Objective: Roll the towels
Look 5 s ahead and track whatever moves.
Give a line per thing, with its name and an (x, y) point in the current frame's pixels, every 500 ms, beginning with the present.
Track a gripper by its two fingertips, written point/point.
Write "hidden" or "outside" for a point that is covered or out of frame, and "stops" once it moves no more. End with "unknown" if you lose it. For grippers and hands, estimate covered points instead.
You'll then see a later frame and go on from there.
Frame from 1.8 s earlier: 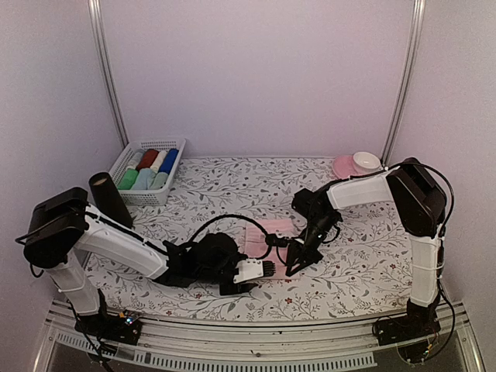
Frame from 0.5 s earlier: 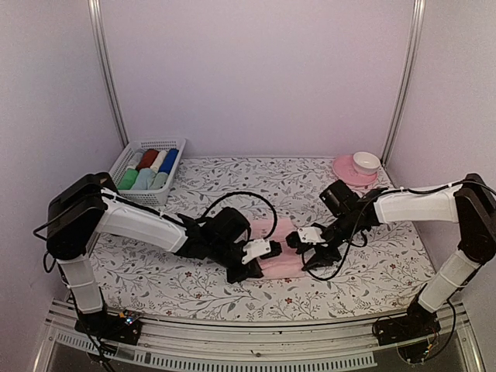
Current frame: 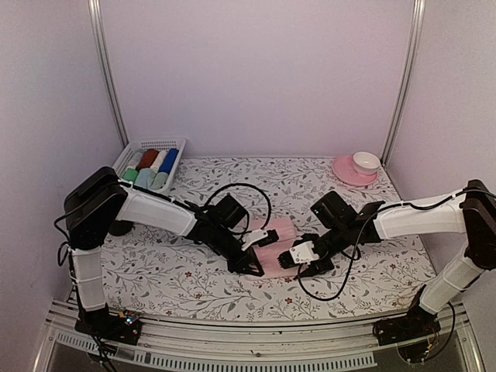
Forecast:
robot's left gripper: (261, 273)/(261, 274) (260, 272)/(260, 273) (260, 272)/(260, 273) (256, 264)/(259, 272) (253, 264)/(255, 284) (256, 275)/(256, 294) (262, 267)/(263, 287) (260, 268)/(261, 284) (262, 274)/(262, 276) (264, 267)/(264, 271) (264, 269)/(265, 272)
robot's right gripper: (295, 278)/(287, 261) (295, 277)/(289, 263) (292, 277)/(289, 268) (288, 268)/(287, 266) (287, 274)/(286, 272) (289, 276)/(288, 275) (289, 276)/(288, 275) (289, 276)/(288, 275) (294, 275)/(290, 268) (305, 275)/(297, 260) (295, 278)/(289, 262)

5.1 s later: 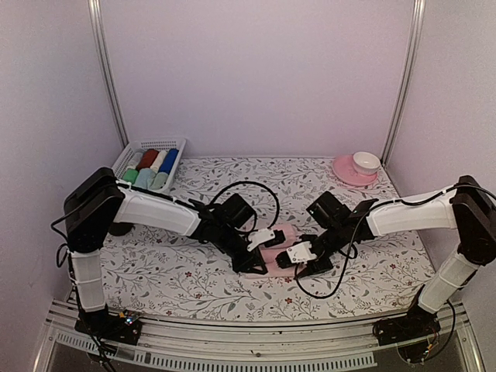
robot's left gripper: (264, 269)/(265, 272) (263, 268)/(264, 271) (250, 254)/(255, 270) (256, 261)/(259, 282) (258, 263)/(260, 280) (260, 271)/(260, 273) (263, 275)/(263, 276) (264, 271)/(264, 273) (264, 271)/(265, 273) (262, 265)/(265, 275) (249, 248)/(255, 266)
robot's right gripper: (295, 279)/(288, 263) (290, 272)/(288, 267) (287, 271)/(286, 268) (287, 269)/(286, 267) (288, 272)/(287, 270) (289, 272)/(287, 269) (303, 264)/(298, 249) (302, 276)/(294, 259) (296, 280)/(289, 264) (291, 271)/(288, 262) (288, 267)/(286, 261)

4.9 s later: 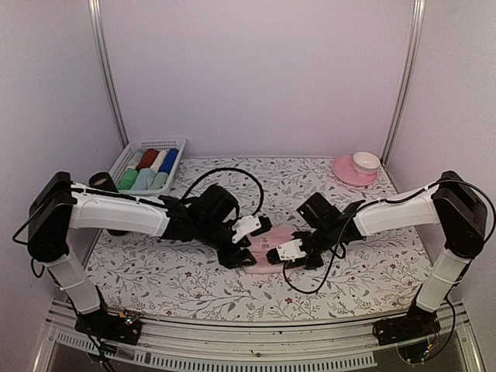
robot's left gripper: (250, 248)/(255, 264) (259, 259)/(261, 280) (259, 260)/(260, 280) (259, 264)/(260, 275) (263, 266)/(264, 270) (262, 266)/(263, 270) (261, 264)/(262, 267) (258, 261)/(261, 268) (252, 253)/(257, 272) (255, 259)/(258, 283) (258, 263)/(260, 285)
robot's right gripper: (288, 267)/(286, 261) (288, 266)/(285, 261) (289, 268)/(287, 263) (289, 269)/(287, 264) (300, 268)/(296, 256) (304, 265)/(298, 248) (295, 271)/(290, 256) (290, 264)/(288, 260) (289, 268)/(287, 264) stops

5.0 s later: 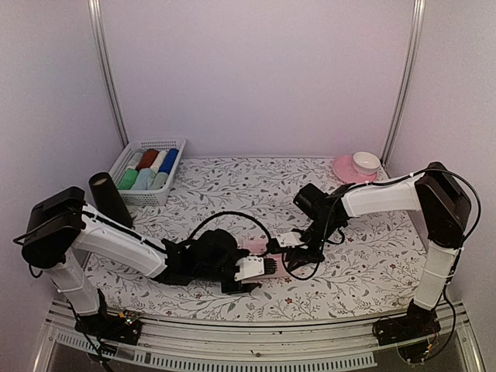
pink towel: (268, 260) (270, 260) (273, 258) (273, 256) (271, 255) (267, 258) (262, 262) (263, 263) (265, 262) (284, 255) (310, 240)
robot's left gripper: (258, 264)/(260, 285) (259, 270)/(260, 276) (258, 268)/(259, 271) (258, 264)/(259, 266) (257, 262)/(258, 265) (245, 252)/(250, 263) (249, 263)/(253, 283) (254, 266)/(257, 286) (254, 262)/(258, 280) (263, 264)/(266, 272) (292, 255)/(298, 259)
robot's right gripper: (288, 270)/(287, 267) (289, 270)/(287, 266) (303, 265)/(297, 248) (297, 270)/(290, 251) (293, 272)/(287, 254) (283, 261)/(281, 254) (284, 267)/(282, 261) (285, 268)/(282, 262) (285, 268)/(283, 262) (297, 258)/(293, 243) (319, 222)/(323, 204)

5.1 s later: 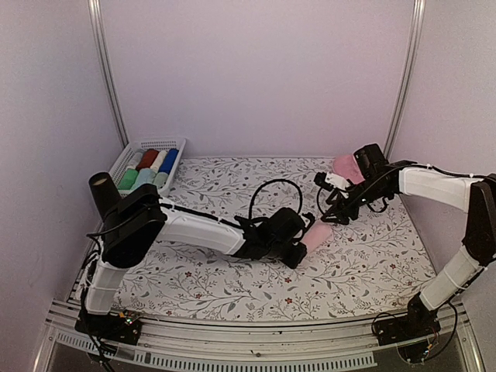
pink towel: (314, 238) (309, 238) (307, 238) (305, 239) (301, 239) (300, 239) (299, 239) (299, 239) (298, 239) (297, 239) (257, 216)
robot's left gripper: (296, 253)/(302, 257) (300, 247)/(306, 248) (299, 246)/(304, 247) (295, 246)/(302, 246) (284, 243)/(297, 244) (277, 238)/(294, 242) (278, 233)/(299, 234) (286, 240)/(303, 240) (289, 242)/(298, 242) (292, 242)/(294, 242) (241, 214)/(244, 214)
robot's right gripper: (322, 219)/(327, 203) (321, 225)/(323, 217) (316, 231)/(317, 226) (310, 233)/(311, 231) (306, 234)/(307, 232) (305, 234)/(306, 231) (305, 234)/(306, 231) (305, 234)/(306, 232) (305, 234)/(306, 232) (304, 235)/(306, 229) (319, 214)/(327, 192)

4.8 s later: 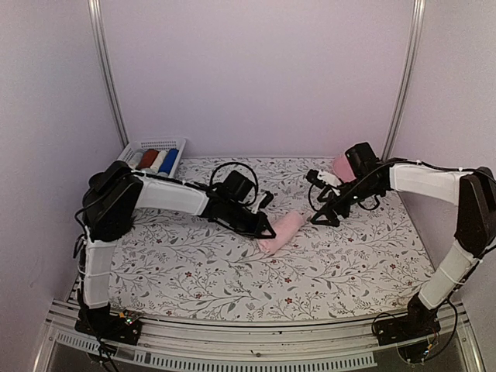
pink towel: (282, 232) (203, 183) (158, 166) (161, 172) stops
robot's left gripper: (271, 236)/(273, 236) (173, 162)/(176, 161) (151, 176)/(153, 175) (157, 180)/(159, 179) (155, 181)/(162, 177) (149, 185)/(160, 178) (148, 185)/(162, 179) (149, 179)/(163, 175) (151, 168)/(160, 165) (154, 164)/(165, 161) (161, 159)/(184, 157)
robot's right gripper: (312, 222)/(319, 201) (320, 216)/(330, 195) stops

